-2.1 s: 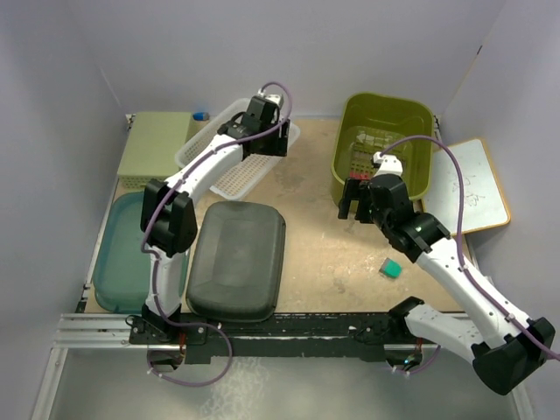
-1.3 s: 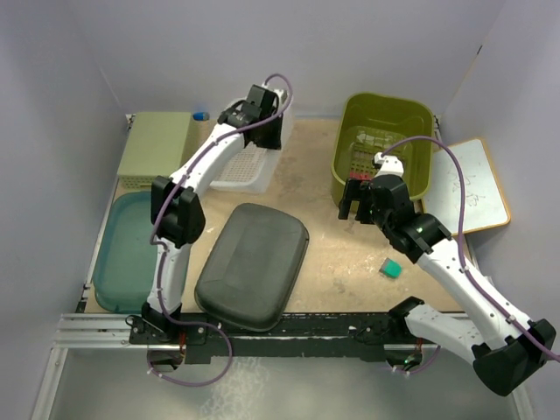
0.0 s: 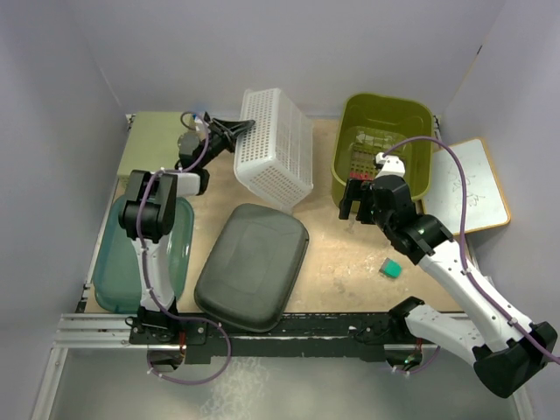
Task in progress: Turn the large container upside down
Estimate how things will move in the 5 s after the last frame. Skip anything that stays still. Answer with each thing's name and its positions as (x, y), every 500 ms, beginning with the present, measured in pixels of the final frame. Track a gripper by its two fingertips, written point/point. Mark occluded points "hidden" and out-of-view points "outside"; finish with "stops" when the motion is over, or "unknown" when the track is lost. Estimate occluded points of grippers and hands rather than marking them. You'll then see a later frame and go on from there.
large olive green bin: (382, 150) (382, 150) (382, 150) (382, 150) (382, 151) (382, 152) (382, 152) (382, 153) (382, 155) (378, 153) (350, 144)
white perforated basket: (274, 149) (254, 154) (245, 157) (245, 157) (242, 155) (236, 153) (230, 150) stops
dark gray tub: (252, 267) (252, 267) (252, 267) (252, 267) (252, 267) (252, 267) (252, 267) (244, 265) (235, 262) stops
robot's left gripper: (256, 127)/(254, 122) (210, 127)/(222, 114) (199, 142)/(219, 135) (281, 153)/(303, 157) (280, 172)/(300, 176) (262, 149)/(282, 148) (305, 200)/(326, 210) (308, 261)/(328, 271) (283, 235)/(304, 236) (287, 205)/(310, 204) (249, 180)/(276, 179)
robot's right gripper: (341, 203)/(374, 205) (341, 203)/(373, 205) (339, 203)/(371, 205) (341, 204)/(373, 206) (348, 199)/(381, 203) (348, 200)/(381, 203) (356, 197)/(390, 202) (376, 183)/(412, 192) (330, 153)/(364, 156) (331, 150)/(348, 152) (317, 131)/(319, 131)

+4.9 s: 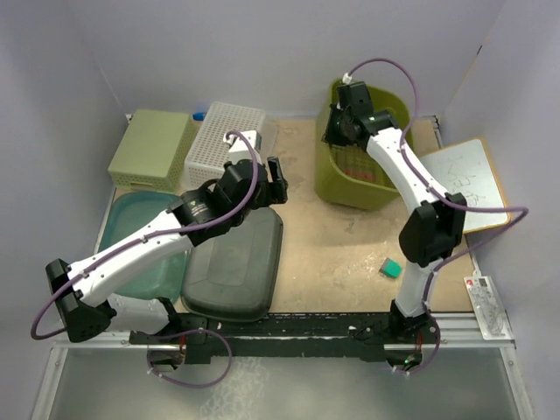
large olive green bin: (363, 146) (295, 133) (292, 137) (320, 143) (319, 149) (319, 150) (305, 150) (300, 150) stops
white perforated basket: (229, 150) (227, 149) (221, 147) stops
robot's left gripper: (259, 184)/(285, 182) (224, 172)/(253, 167) (226, 173)/(255, 169) (238, 177)/(266, 174) (241, 178)/(269, 175) (242, 179)/(269, 176) (242, 180)/(270, 178) (245, 181)/(272, 179) (243, 181)/(274, 179) (225, 169)/(258, 164) (209, 175)/(243, 169)
robot's right gripper: (325, 139)/(326, 139) (296, 121)/(297, 122) (314, 122)/(314, 123) (358, 143)/(357, 144) (364, 154)/(359, 162) (359, 148)/(352, 164) (345, 151)/(346, 169) (346, 159)/(357, 174) (360, 140)/(377, 153) (363, 151)/(394, 148) (381, 161)/(417, 162)

